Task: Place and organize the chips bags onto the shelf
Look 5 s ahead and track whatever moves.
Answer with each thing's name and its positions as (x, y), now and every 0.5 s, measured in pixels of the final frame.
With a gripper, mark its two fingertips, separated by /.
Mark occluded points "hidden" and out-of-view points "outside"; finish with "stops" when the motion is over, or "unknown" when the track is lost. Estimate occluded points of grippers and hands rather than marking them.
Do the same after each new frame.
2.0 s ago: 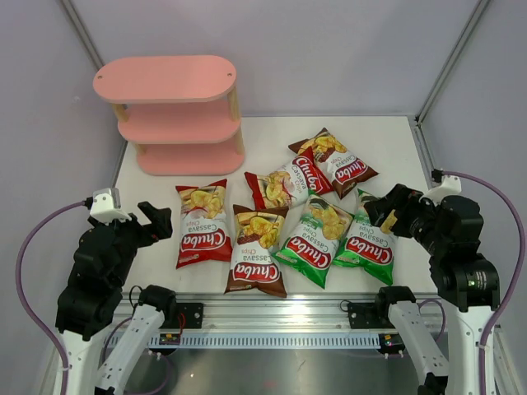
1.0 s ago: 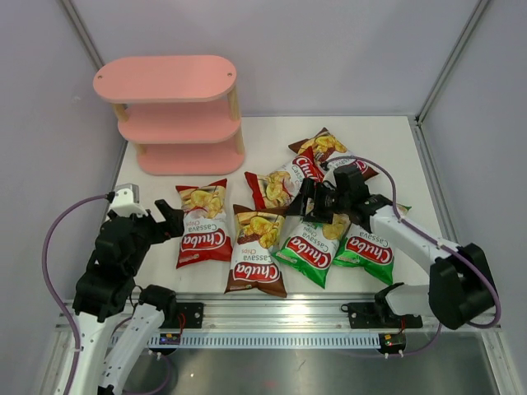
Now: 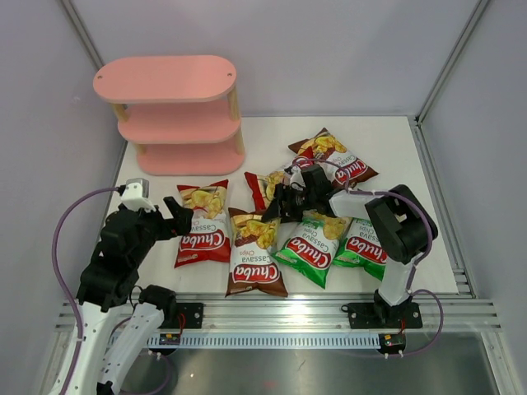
brown chips bag: (255, 251) (255, 251) (263, 229) (264, 173) (255, 126) (241, 116) (238, 118) stops
green chips bag: (315, 239) (317, 238) (324, 230) (324, 223) stops
robot's left gripper: (163, 213)/(192, 210) (163, 213)/(193, 210) (173, 211)/(201, 210) (204, 203)/(222, 207) (224, 189)/(228, 191) (242, 167)/(240, 173) (249, 160)/(247, 165) (242, 158)/(240, 169) (222, 157)/(222, 175) (223, 161)/(224, 164) (223, 156)/(225, 158)
robot's right gripper: (263, 219)/(276, 222) (266, 221)/(267, 221) (269, 198)/(269, 198) (273, 145)/(273, 145) (278, 97)/(278, 97) (263, 87)/(263, 87) (257, 93)/(257, 93) (270, 100)/(270, 100) (279, 102)/(279, 102) (278, 106)/(278, 107) (297, 103)/(306, 120)

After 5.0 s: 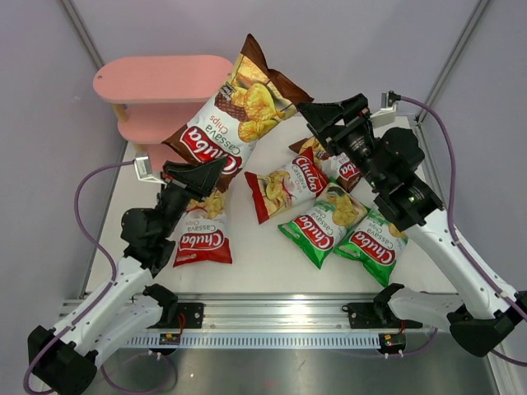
brown chips bag: (236, 116) (151, 52) (119, 70) (119, 64) stops
robot's left gripper: (223, 155)/(224, 156) (153, 89)/(156, 85) (118, 92)/(119, 87) (120, 86)/(120, 80) (122, 96)/(125, 71) (116, 107)/(122, 76) (115, 133)/(131, 107) (197, 175)/(223, 168) (211, 202)/(235, 203) (214, 208)/(237, 211) (216, 208)/(238, 211)
robot's right gripper: (300, 104)/(310, 121) (343, 122)/(360, 136) (366, 137)/(384, 149) (363, 144)/(382, 156) (359, 146)/(379, 158) (323, 145)/(352, 154) (357, 149)/(380, 166) (368, 156)/(383, 176) (365, 162)/(375, 180) (360, 164)/(362, 172) (362, 160)/(362, 160)

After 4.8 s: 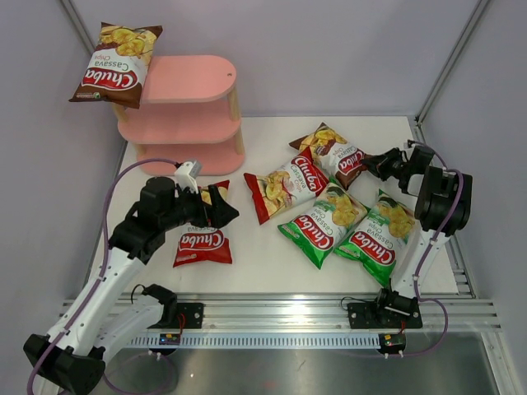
brown chips bag: (333, 154) (342, 148) (338, 146) (313, 156) (301, 163) (290, 169) (285, 170) (281, 167) (273, 149) (220, 98) (182, 66)
robot's left gripper: (216, 209)/(238, 212) (214, 205)/(236, 208) (219, 195)/(241, 196) (234, 172)/(252, 177) (244, 175)/(257, 187) (254, 179)/(256, 195) (259, 183)/(250, 205) (254, 195)/(253, 198) (252, 179)/(253, 181) (211, 115)/(213, 113) (183, 92)/(184, 88)
robot's right gripper: (361, 161)/(361, 162) (365, 146)/(365, 146) (365, 131)/(365, 131) (335, 136)/(335, 136) (326, 140)/(326, 140) (319, 145)/(319, 145) (312, 139)/(312, 139) (310, 133)/(306, 128) (330, 105)/(352, 108) (351, 119)/(380, 125) (347, 127)/(375, 133)

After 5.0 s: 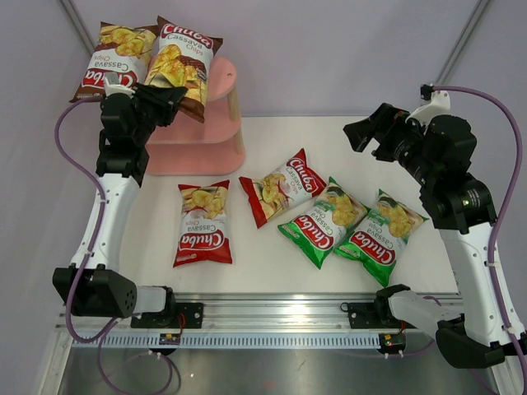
red chips bag: (203, 224) (203, 224) (203, 224) (203, 224) (203, 224) (203, 224) (203, 224) (204, 223) (209, 219) (220, 194) (239, 172)
robot's left gripper: (183, 92)/(184, 88) (184, 83)/(186, 73) (174, 93)/(179, 66) (158, 115)/(167, 87) (132, 154)/(158, 138) (134, 213)/(165, 201) (134, 221)/(165, 210) (135, 219)/(168, 210) (137, 219)/(169, 210) (142, 218)/(171, 207) (184, 209)/(199, 195)
robot's right gripper: (346, 127)/(375, 133) (346, 129)/(374, 134) (343, 131)/(371, 136) (336, 137)/(363, 143) (317, 172)/(340, 179) (254, 204)/(271, 210) (222, 234)/(239, 238) (214, 239)/(225, 241) (217, 237)/(217, 237) (221, 214)/(221, 214) (236, 191)/(236, 191)

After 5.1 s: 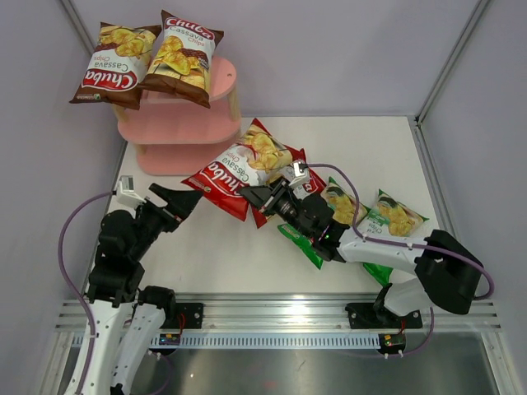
red chips bag: (243, 168) (245, 162) (233, 165) (220, 169) (204, 165) (176, 147) (160, 129) (149, 120) (145, 117) stops
robot's left gripper: (188, 203)/(201, 190) (208, 184)/(216, 177) (211, 179)/(216, 176) (207, 181)/(210, 178) (197, 181)/(200, 176) (168, 163)/(169, 157) (157, 141)/(157, 133) (144, 131)/(144, 122) (144, 136)/(145, 124) (140, 136)/(143, 121) (140, 138)/(145, 115)
robot's right gripper: (240, 188)/(240, 188) (242, 184)/(242, 184) (222, 185)/(222, 185) (221, 191)/(230, 192) (272, 185)/(285, 185) (282, 191)/(297, 192) (282, 195)/(298, 196) (295, 195)/(308, 195) (299, 196)/(312, 197) (299, 197)/(312, 199) (297, 200)/(312, 202)

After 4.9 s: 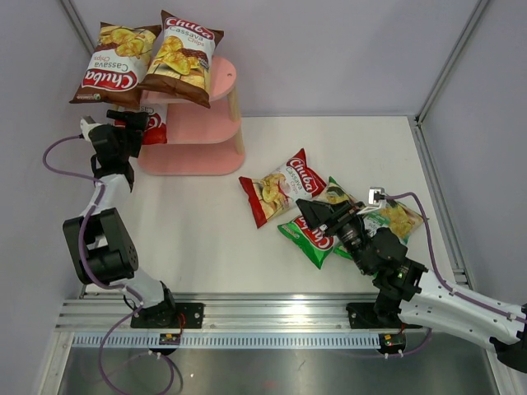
red chips bag: (283, 188) (283, 188) (283, 188) (283, 188) (283, 188) (283, 188) (278, 188) (278, 189) (276, 183) (258, 180) (245, 185)
robot's left gripper: (140, 136)/(145, 114) (143, 154)/(148, 130) (136, 154)/(142, 129) (153, 176)/(166, 155) (204, 196)/(224, 190) (218, 219)/(234, 224) (216, 228)/(233, 232) (207, 225)/(226, 222) (220, 214)/(237, 212) (227, 203)/(242, 205) (224, 201)/(237, 207)
robot's right gripper: (298, 199)/(313, 201) (280, 200)/(301, 202) (284, 192)/(305, 198) (300, 170)/(322, 174) (301, 160)/(319, 162) (296, 165)/(311, 168) (291, 173)/(296, 174) (293, 170)/(294, 171) (292, 161)/(293, 162) (277, 155)/(278, 156) (264, 162)/(264, 164)

